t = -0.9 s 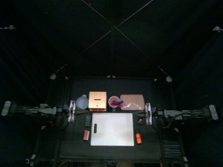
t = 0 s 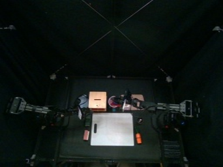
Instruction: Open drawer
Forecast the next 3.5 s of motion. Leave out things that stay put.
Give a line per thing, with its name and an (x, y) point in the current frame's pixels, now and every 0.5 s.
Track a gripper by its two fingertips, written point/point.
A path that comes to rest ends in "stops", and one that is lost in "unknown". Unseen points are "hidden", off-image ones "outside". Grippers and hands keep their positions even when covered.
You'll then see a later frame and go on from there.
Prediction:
wooden drawer with red front: (98, 105) (98, 105) (98, 105) (98, 105) (98, 106) (98, 108) (97, 113) (97, 114)
robot's left gripper: (92, 110)/(93, 113) (94, 111)/(98, 113) (96, 110)/(100, 111) (96, 110)/(101, 111) (97, 111)/(101, 111) (96, 115)/(100, 115) (96, 121)/(100, 122) (96, 123)/(100, 124)
robot's right gripper: (113, 99)/(113, 99) (102, 96)/(102, 96) (99, 95)/(99, 95) stops

